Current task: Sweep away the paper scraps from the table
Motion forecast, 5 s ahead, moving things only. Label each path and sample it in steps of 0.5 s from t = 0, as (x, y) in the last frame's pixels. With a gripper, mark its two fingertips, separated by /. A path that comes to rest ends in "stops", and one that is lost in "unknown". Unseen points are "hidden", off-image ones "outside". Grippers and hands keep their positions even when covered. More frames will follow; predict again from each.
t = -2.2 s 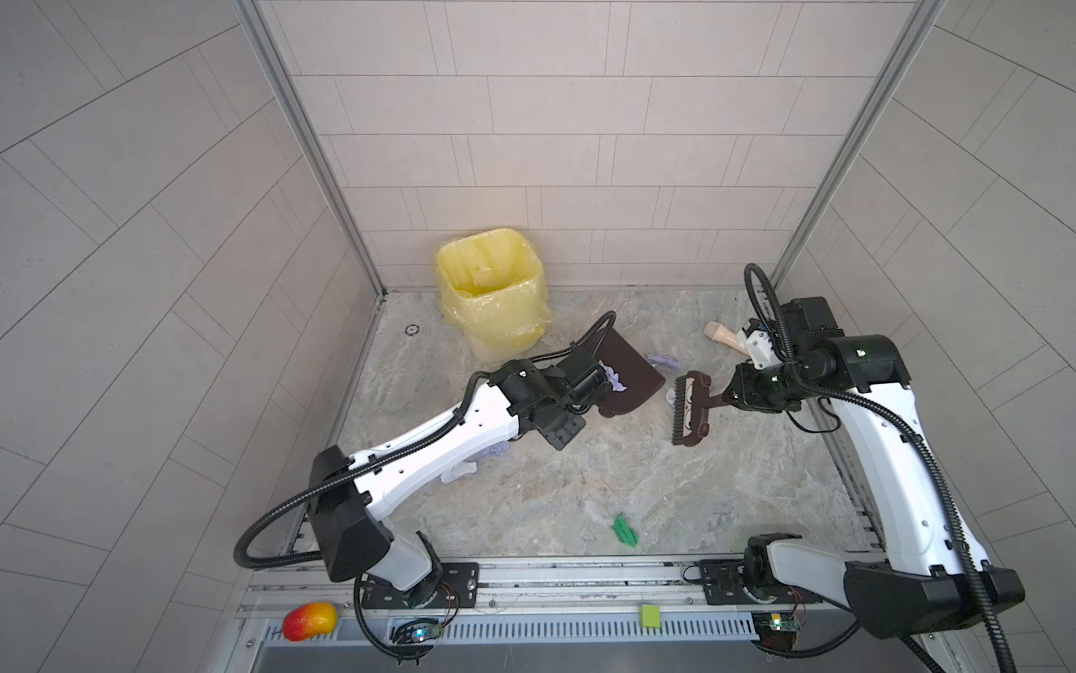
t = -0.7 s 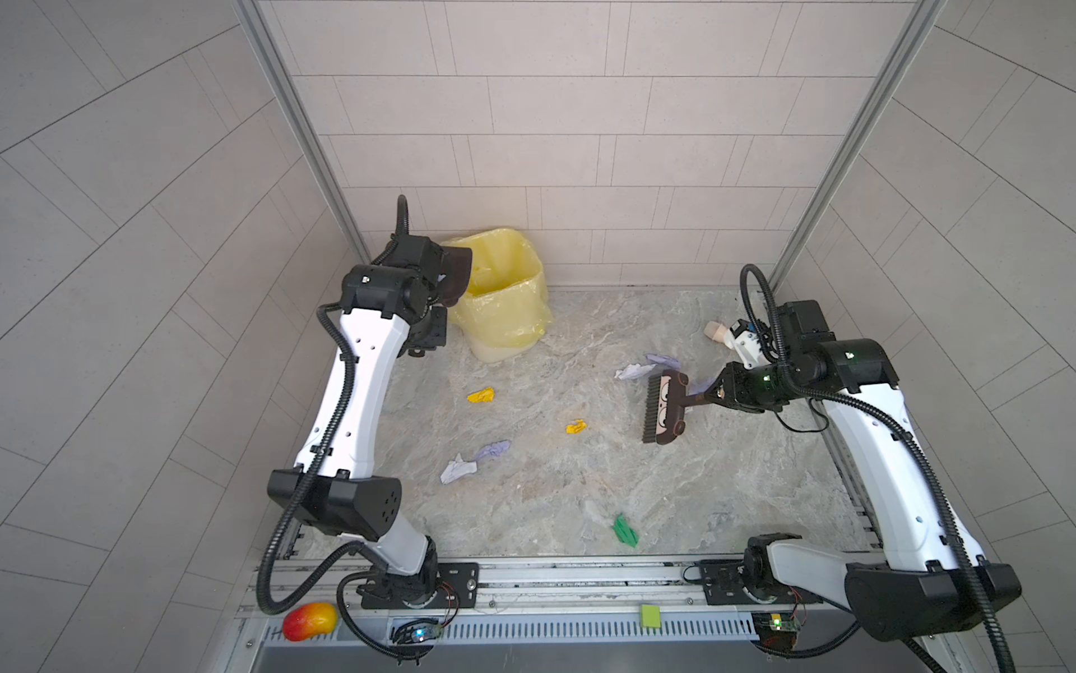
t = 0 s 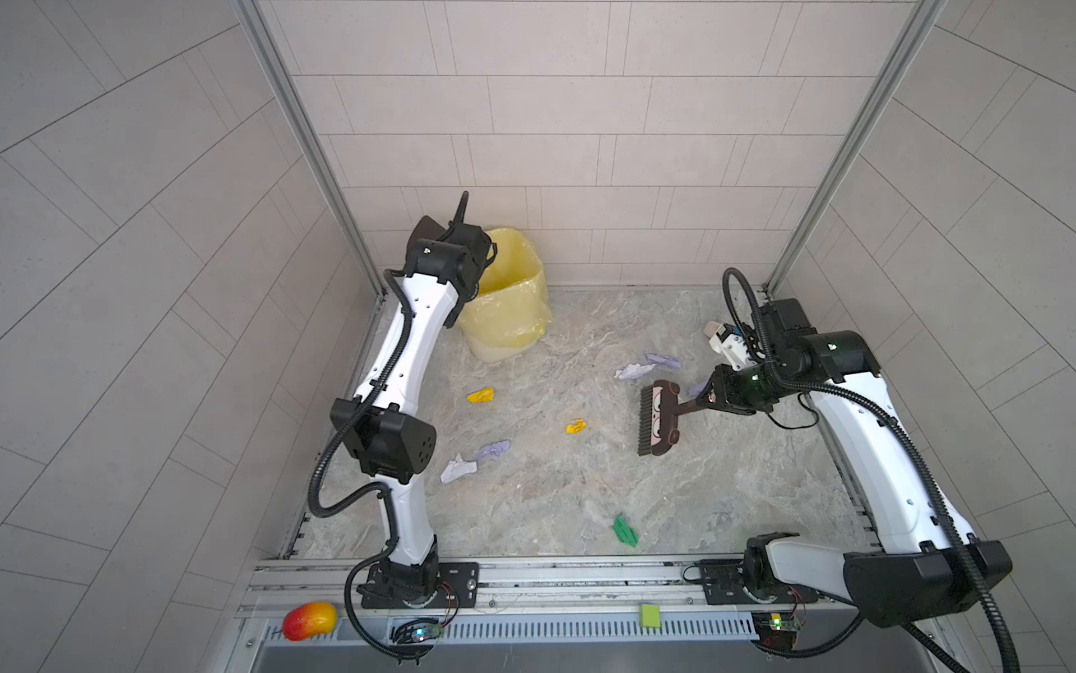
brown dustpan: (451, 246) (466, 242) (481, 239) (476, 232) (511, 227) (527, 299) (542, 347) (557, 378) (572, 409) (590, 466) (604, 506)
brown hand brush: (666, 416) (665, 416) (664, 416) (667, 412) (676, 429) (627, 492) (627, 503) (661, 481) (694, 459) (691, 462) (683, 466)
green paper scrap: (625, 530) (625, 530) (625, 530) (625, 530) (625, 530) hidden hidden hidden (651, 493) stops
left gripper: (449, 257)/(457, 262) (465, 260)/(470, 267) (481, 262)/(482, 271) (476, 259)/(477, 268) (503, 259)/(513, 264) (511, 320)/(520, 327) (523, 361)/(531, 368) (538, 387)/(545, 395) (554, 414)/(559, 422) (572, 462)/(574, 472) (586, 497)/(585, 507)
right gripper: (696, 399)/(698, 407) (695, 399)/(697, 407) (694, 399)/(696, 407) (696, 395)/(698, 404) (696, 412)/(699, 421) (654, 469)/(659, 477) (653, 481)/(657, 490) (679, 464)/(683, 473) (704, 448)/(708, 456) (699, 451)/(702, 459) (691, 455)/(694, 463)

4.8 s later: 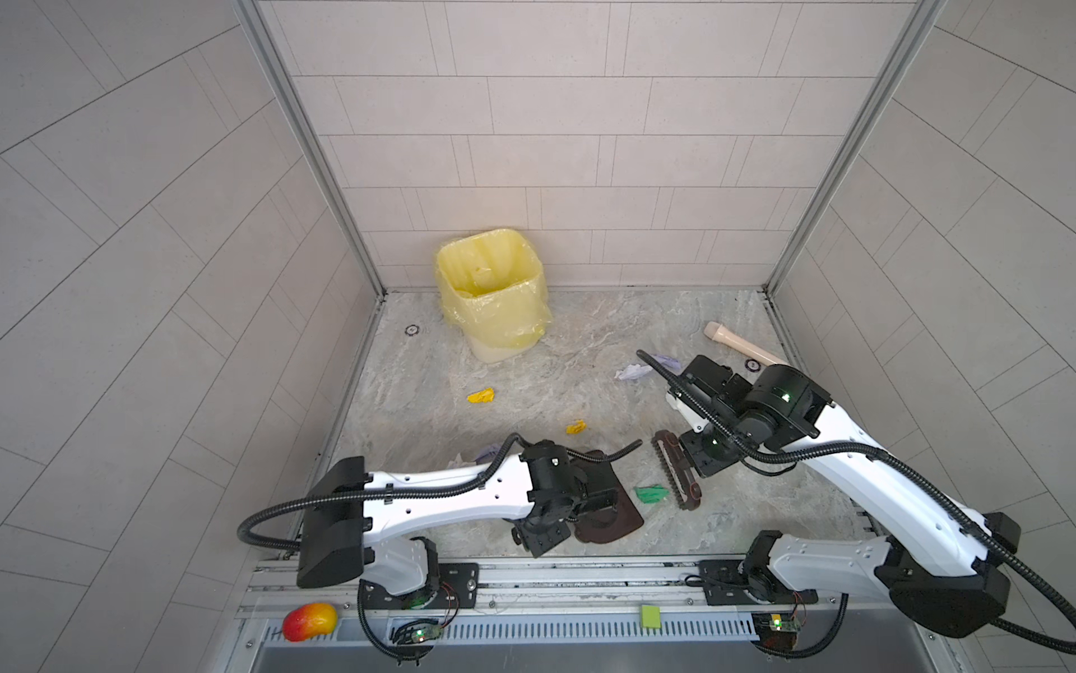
brown dustpan: (602, 503) (607, 510) (611, 511) (613, 510) (614, 510) (616, 490) (610, 456) (594, 411) (558, 349) (506, 296) (439, 290)
brown hand brush: (683, 468) (683, 464) (684, 466) (672, 478) (650, 496) (653, 480) (686, 450) (704, 444) (690, 447) (680, 442) (674, 444)
left gripper: (583, 495)/(583, 505) (590, 500)/(588, 510) (596, 501)/(594, 511) (598, 500)/(596, 510) (599, 500)/(597, 510) (596, 486)/(596, 496) (585, 461)/(588, 471) (567, 424)/(573, 433) (533, 368)/(541, 375) (487, 317)/(497, 323) (429, 305)/(439, 308)
right gripper: (691, 456)/(694, 464) (691, 453)/(694, 461) (690, 454)/(694, 462) (678, 462)/(683, 471) (660, 470)/(666, 477) (674, 459)/(679, 466) (710, 438)/(713, 448) (725, 433)/(727, 442) (712, 433)/(714, 441) (705, 429)/(707, 437) (700, 428)/(703, 436)

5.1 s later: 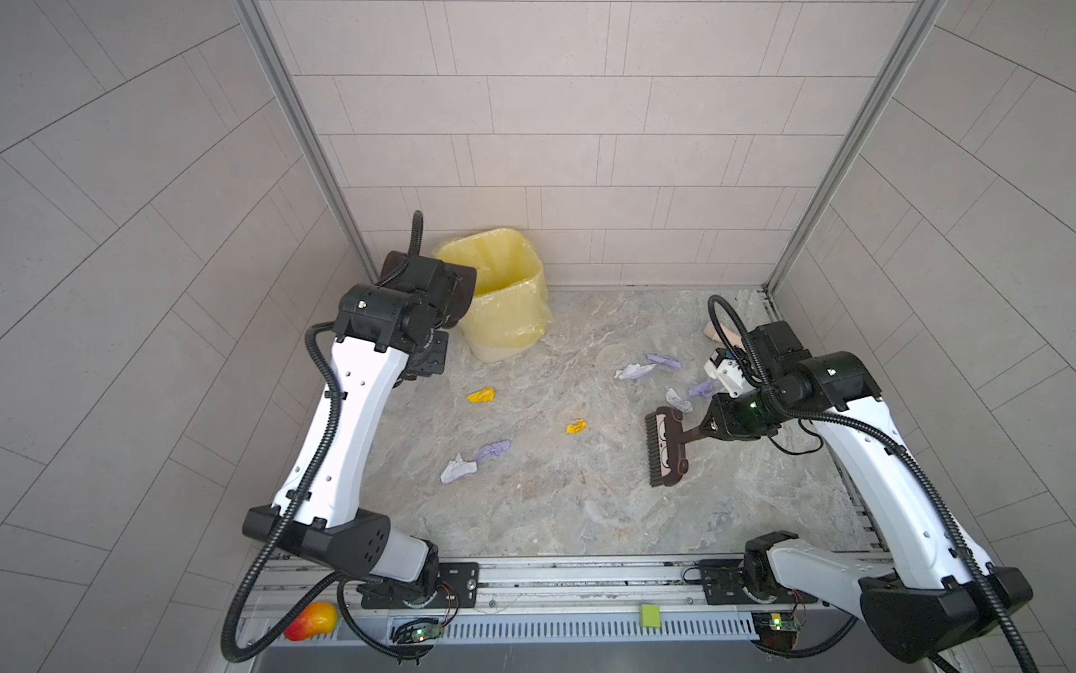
brown dustpan: (425, 291) (437, 270) (456, 253) (475, 245) (488, 260) (516, 301) (543, 342) (559, 374) (575, 406) (583, 427) (598, 460)
brown hand brush: (672, 444) (670, 445) (668, 447) (667, 448) (667, 449) hidden hidden hidden (701, 409) (689, 422) (680, 415)
white paper scrap: (678, 400) (678, 400) (678, 400) (678, 400) (678, 400) (678, 400) (678, 400) (677, 400) (676, 400) (664, 416) (657, 418)
left gripper: (417, 305)/(427, 306) (430, 285)/(440, 287) (453, 270)/(461, 275) (477, 266)/(481, 273) (487, 280)/(490, 288) (508, 316)/(513, 323) (528, 352)/(536, 358) (543, 381)/(550, 389) (557, 411)/(563, 419) (563, 429)/(568, 437) (576, 458)/(580, 467)
right gripper: (699, 427)/(703, 436) (697, 427)/(701, 436) (695, 428)/(699, 436) (694, 429)/(698, 437) (695, 420)/(699, 428) (695, 397)/(701, 404) (696, 374)/(703, 380) (698, 384)/(705, 391) (700, 395)/(707, 401) (689, 412)/(696, 419) (677, 405)/(684, 411)

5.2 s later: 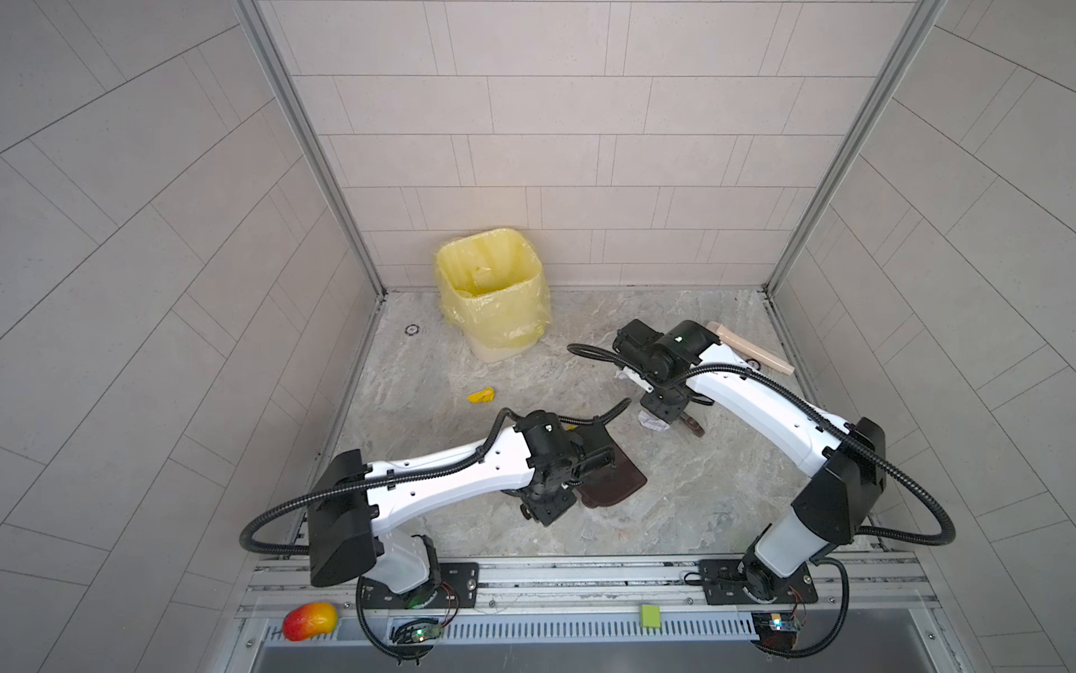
brown dustpan: (604, 473) (602, 481) (604, 485) (610, 484) (613, 482) (612, 479) (614, 473) (615, 468) (587, 410) (545, 358) (482, 316)
brown hand brush: (676, 412) (661, 434) (672, 426) (667, 429) (661, 436) (658, 441) (667, 433) (676, 426) (674, 423) stops
white paper scrap: (654, 419) (641, 439) (635, 448) (635, 448) (635, 449) (629, 455) (617, 465) (605, 474) hidden hidden hidden
left gripper: (582, 469)/(585, 480) (580, 476)/(582, 486) (583, 480)/(585, 490) (589, 479)/(591, 489) (593, 477)/(594, 487) (592, 474)/(594, 484) (591, 469)/(594, 479) (590, 464)/(594, 474) (563, 418)/(568, 427) (523, 374)/(531, 381) (464, 333)/(474, 338)
right gripper: (672, 402)/(679, 407) (662, 422)/(669, 427) (674, 414)/(681, 421) (668, 415)/(675, 421) (663, 420)/(670, 427) (662, 425)/(669, 432) (675, 418)/(681, 425) (688, 411)/(693, 419) stops

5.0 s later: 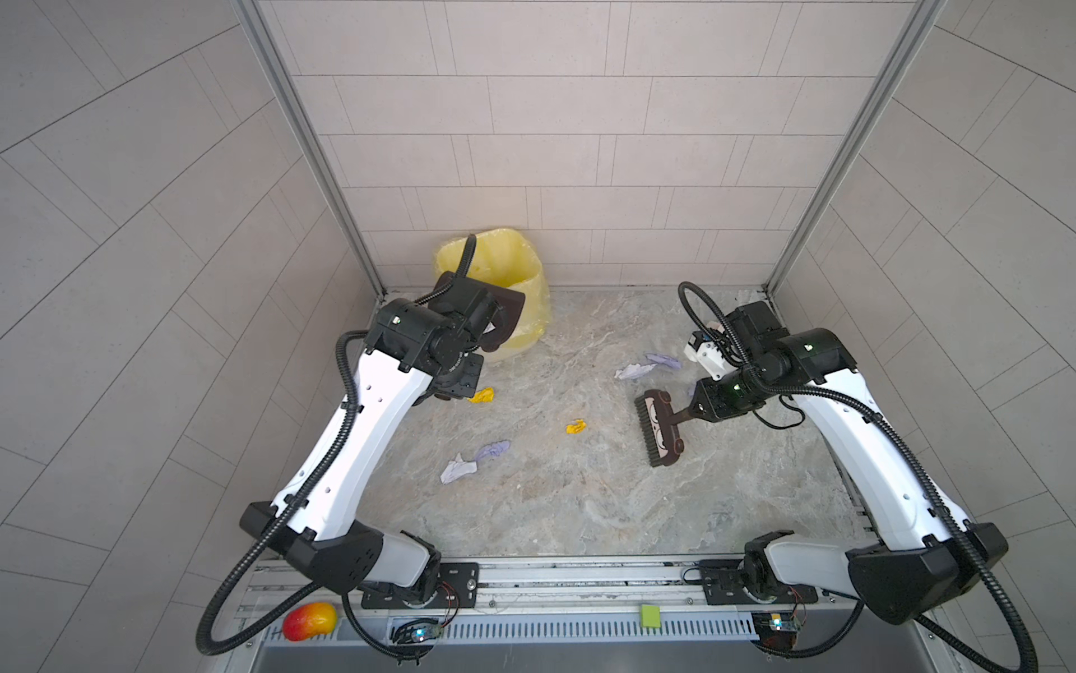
brown dustpan: (482, 316) (455, 292) (434, 269) (446, 253) (460, 244) (470, 242) (473, 238) (486, 242) (560, 301) (589, 366) (588, 408)
brown hand brush: (666, 424) (665, 431) (664, 438) (663, 444) (660, 444) (659, 444) (667, 439) (687, 424) (728, 388) (734, 382) (712, 389)
left gripper: (464, 333)/(474, 338) (441, 308)/(451, 311) (425, 284)/(435, 286) (440, 266)/(450, 270) (460, 264)/(466, 270) (470, 265)/(473, 273) (473, 263)/(475, 272) (485, 269)/(487, 277) (546, 320)/(552, 327) (569, 376)/(576, 384) (568, 413)/(574, 421)
right gripper: (689, 407)/(693, 416) (690, 415)/(694, 423) (691, 421)/(694, 430) (691, 425)/(694, 434) (688, 424)/(692, 433) (688, 424)/(691, 432) (694, 421)/(697, 429) (707, 409)/(711, 418) (730, 379)/(736, 386) (729, 373)/(735, 380) (708, 379)/(715, 386)

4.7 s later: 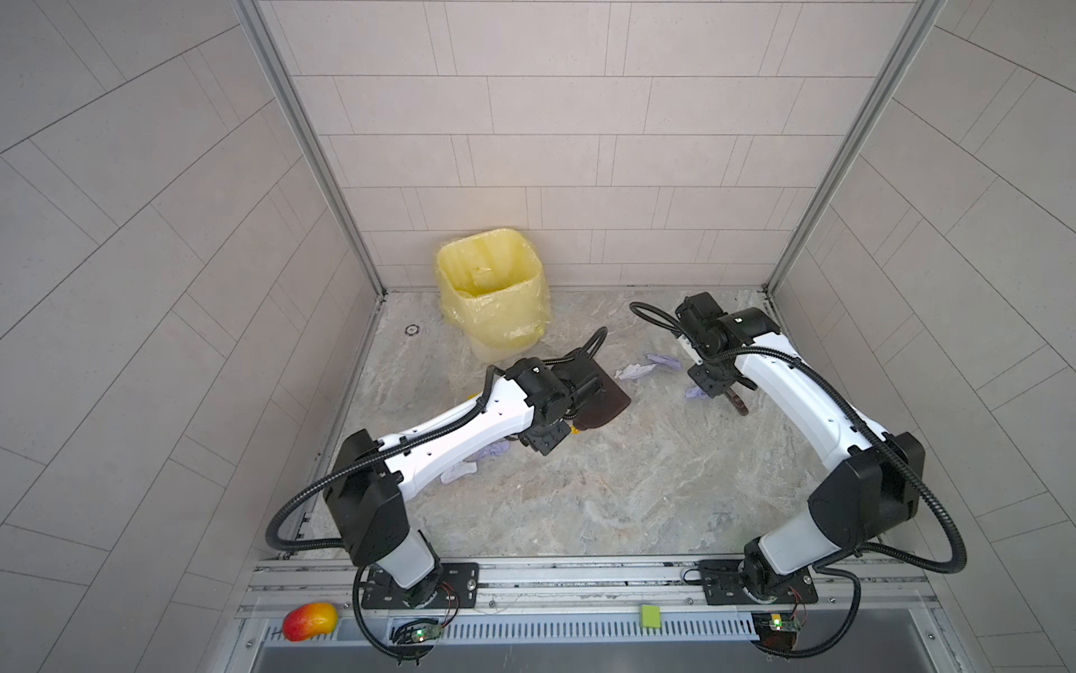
brown dustpan: (588, 394) (588, 417) (588, 439) (593, 454) (602, 468) (611, 479) (620, 478) (627, 476) stops
brown hand brush: (726, 387) (703, 390) (680, 397) (664, 416) (673, 420) (684, 427) (683, 427) (679, 431) (662, 455) (662, 460) (689, 431)
purple paper scrap: (696, 390) (674, 401) (655, 413) (653, 431) (654, 444) (654, 444) (654, 444) (654, 444) hidden hidden (619, 481)
left gripper: (568, 400)/(575, 409) (567, 421)/(573, 429) (567, 440)/(572, 449) (572, 455)/(576, 464) (580, 467)/(584, 476) (591, 474)/(593, 484) (599, 473)/(600, 483) stops
right gripper: (721, 377)/(728, 384) (699, 381)/(706, 387) (677, 388)/(684, 394) (663, 406)/(670, 411) (675, 410)/(682, 415) (687, 414)/(694, 420) (686, 412)/(693, 419) (683, 414)/(690, 421) (670, 429)/(677, 436) (675, 432)/(681, 440) (703, 416)/(708, 424)

